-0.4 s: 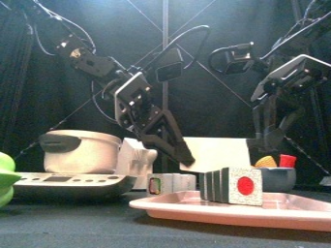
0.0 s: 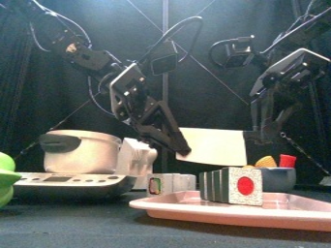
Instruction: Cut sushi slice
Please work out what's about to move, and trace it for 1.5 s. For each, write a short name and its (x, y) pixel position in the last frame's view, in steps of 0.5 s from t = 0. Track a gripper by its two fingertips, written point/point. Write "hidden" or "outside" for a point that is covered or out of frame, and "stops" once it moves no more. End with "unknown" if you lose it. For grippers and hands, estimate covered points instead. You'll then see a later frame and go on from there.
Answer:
toy cleaver with white blade and dark handle: (219, 145) (222, 137) (223, 143) (223, 150)
left gripper: (187, 153)/(185, 151) (189, 143)/(187, 141) (189, 151)/(187, 148) (188, 158)/(186, 155)
right gripper: (266, 141)/(257, 140) (272, 136)/(263, 134) (274, 141)/(263, 139) (273, 147)/(262, 146)

